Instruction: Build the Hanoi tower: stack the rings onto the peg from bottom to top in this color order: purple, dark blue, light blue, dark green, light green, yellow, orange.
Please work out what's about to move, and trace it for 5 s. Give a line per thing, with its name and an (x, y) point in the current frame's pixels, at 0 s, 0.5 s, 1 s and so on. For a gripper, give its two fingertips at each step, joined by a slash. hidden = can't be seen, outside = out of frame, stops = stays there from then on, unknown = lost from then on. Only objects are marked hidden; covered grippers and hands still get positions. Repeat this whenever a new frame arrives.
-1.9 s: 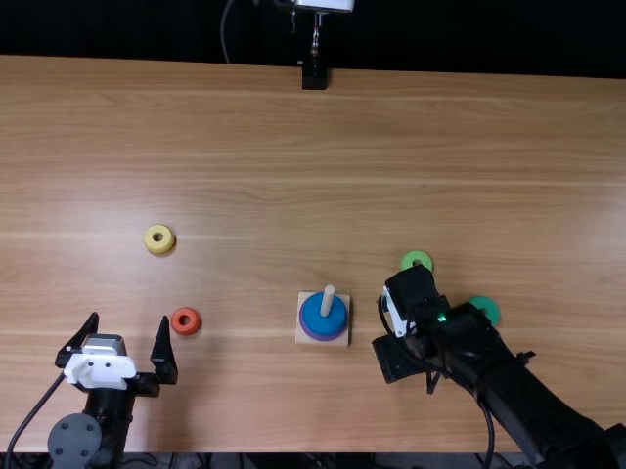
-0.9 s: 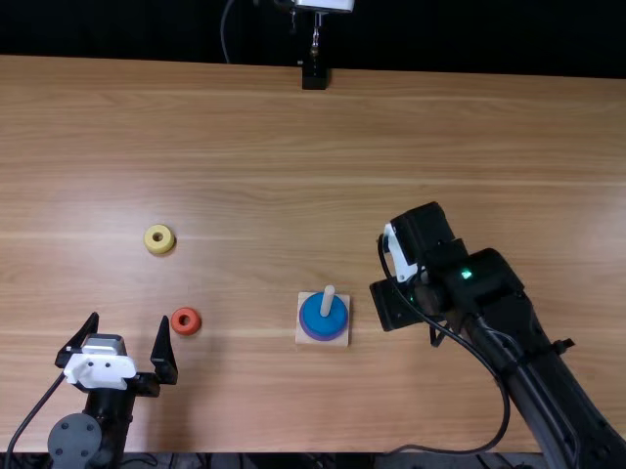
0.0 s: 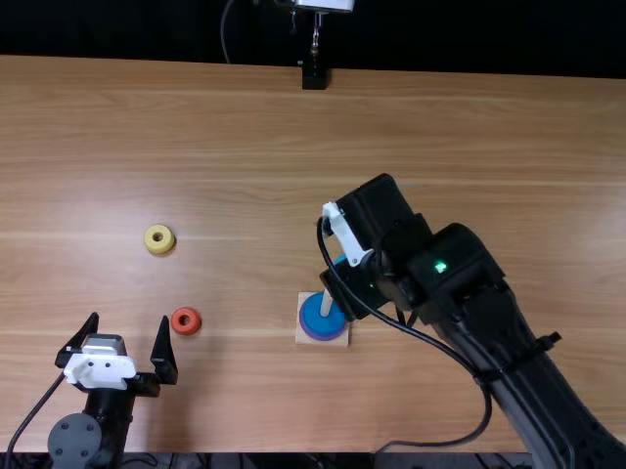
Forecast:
light blue ring: (351, 271) (335, 278) hidden hidden (324, 311) stops
robot's right gripper: (330, 288)/(368, 261) (314, 297)/(350, 268) (307, 300)/(343, 271) (306, 301)/(341, 272) (295, 298)/(341, 261) (299, 217)/(360, 195) (413, 237)/(475, 228) (449, 270)/(508, 269) (464, 287)/(523, 289) (462, 291)/(519, 290) (457, 296)/(513, 295)

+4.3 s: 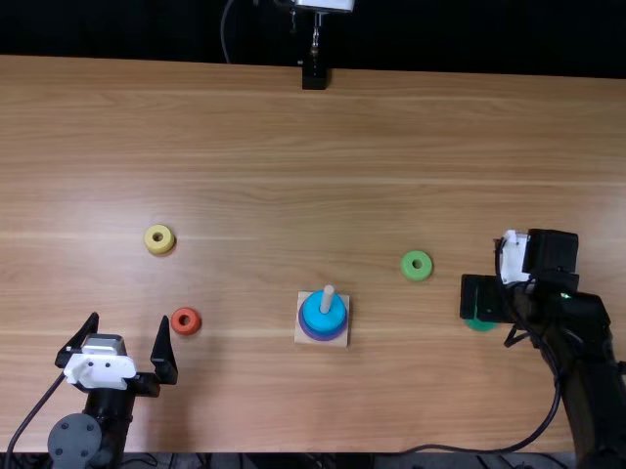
dark green ring: (481, 313) (481, 313) (481, 313) (481, 313) (481, 313) (483, 313) (477, 308) (450, 292) (424, 277) hidden hidden
robot's right gripper: (463, 290)/(521, 291) (458, 298)/(514, 297) (456, 299)/(511, 298) (455, 305)/(510, 304) (453, 307)/(508, 306) (462, 309)/(498, 308) (464, 299)/(499, 298) (427, 292)/(462, 282) (381, 271)/(415, 252) (334, 284)/(367, 257) (311, 298)/(342, 268)

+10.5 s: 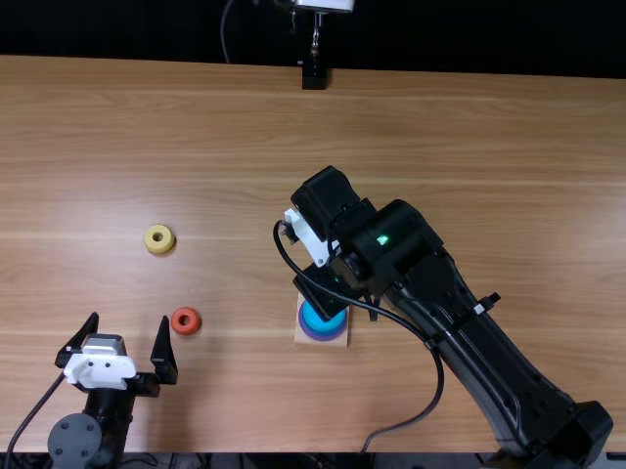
robot's right gripper: (310, 296)/(342, 270) (305, 299)/(346, 266) (294, 286)/(343, 248) (342, 244)/(397, 220) (390, 254)/(444, 243) (391, 260)/(445, 249) (388, 252)/(441, 242) (386, 259)/(439, 249) (385, 263)/(437, 253) (385, 266)/(436, 256) (395, 265)/(424, 259)

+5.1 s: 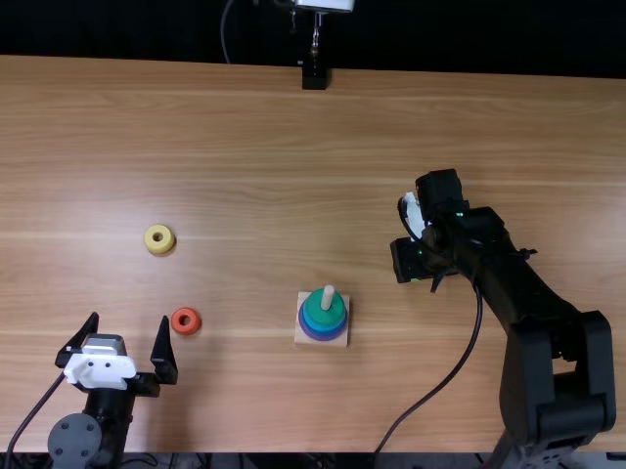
light green ring: (417, 265) (397, 268) (375, 268) hidden hidden hidden hidden hidden hidden hidden hidden
robot's right gripper: (395, 265)/(425, 259) (375, 267)/(405, 258) (348, 269)/(379, 253) (331, 262)/(363, 243) (314, 269)/(345, 247) (310, 296)/(340, 272) (312, 302)/(342, 278) (306, 294)/(336, 270) (307, 294)/(336, 270) (310, 301)/(339, 276) (307, 303)/(342, 274)

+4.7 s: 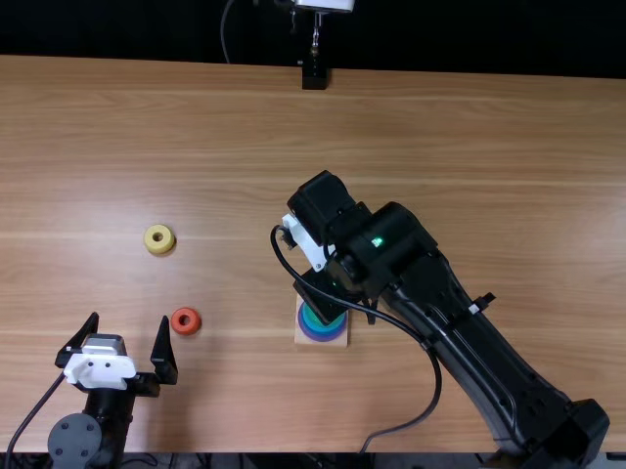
robot's left gripper: (100, 313)/(166, 317) (100, 313)/(166, 317) (100, 313)/(166, 317) (100, 313)/(166, 317) (100, 313)/(166, 317) (100, 313)/(166, 317) (100, 313)/(166, 317) (100, 313)/(166, 317) (100, 313)/(166, 317) (85, 305)/(155, 308) (59, 266)/(136, 265)
robot's right gripper: (310, 302)/(339, 277) (304, 303)/(344, 271) (333, 189)/(389, 164) (455, 222)/(532, 210) (476, 305)/(546, 308) (465, 316)/(531, 319) stops

